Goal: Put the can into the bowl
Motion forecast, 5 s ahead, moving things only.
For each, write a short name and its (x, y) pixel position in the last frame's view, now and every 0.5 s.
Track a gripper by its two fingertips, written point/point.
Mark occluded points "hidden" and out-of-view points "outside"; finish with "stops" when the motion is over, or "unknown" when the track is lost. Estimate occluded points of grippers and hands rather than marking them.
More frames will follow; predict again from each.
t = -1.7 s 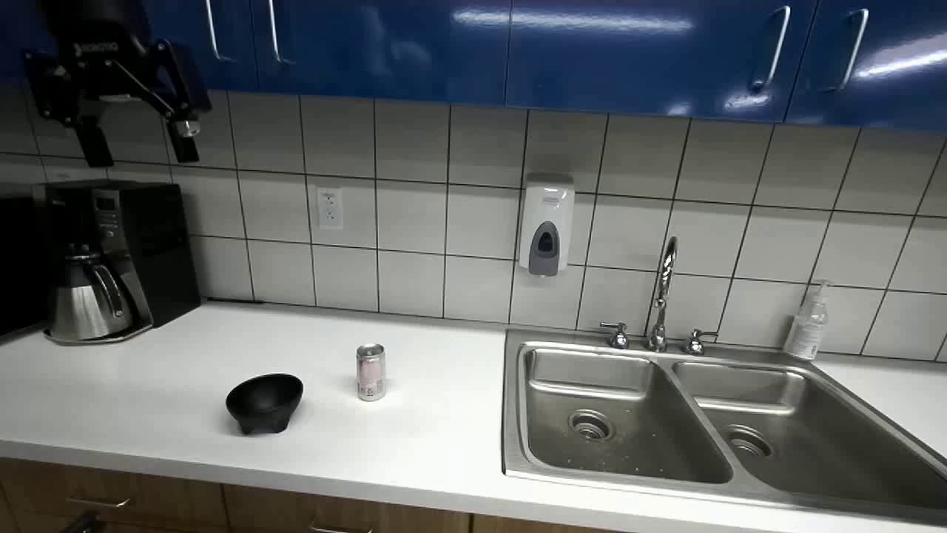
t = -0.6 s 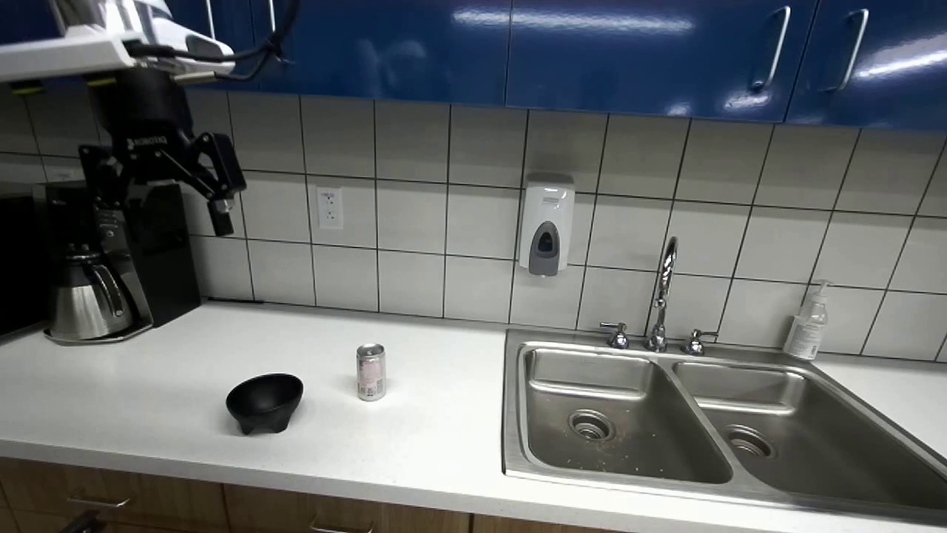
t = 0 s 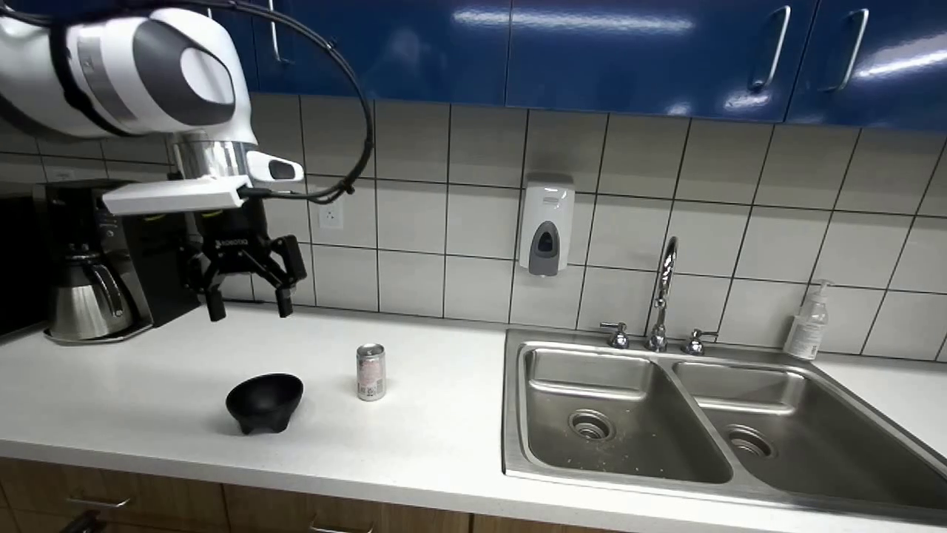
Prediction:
gripper: (287, 314)/(222, 320) (316, 346)/(261, 348) (343, 361)/(298, 360) (368, 368)/(328, 366) (374, 375)/(337, 371) (378, 368)/(343, 365) (383, 364)/(349, 361) (387, 367)/(354, 363) (387, 367)/(354, 364) (388, 368)/(355, 365) (390, 374)/(358, 371)

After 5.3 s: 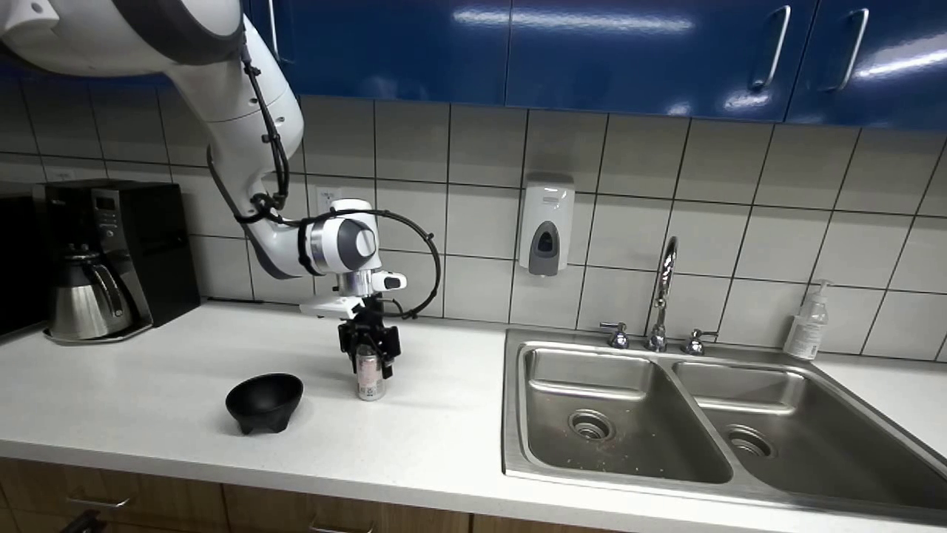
silver and pink can: (370, 372) (370, 371) (370, 357) (356, 337) (314, 335) (272, 354) (259, 366) (258, 376) (264, 379) (268, 381) (268, 386)
gripper: (388, 377)/(359, 373) (383, 377)/(362, 373) (383, 365)/(362, 359) (372, 345)/(351, 338) (330, 342)/(307, 334) (284, 361)/(260, 354) (269, 373)/(246, 367) (271, 383)/(249, 377) (277, 383)/(257, 377) stops

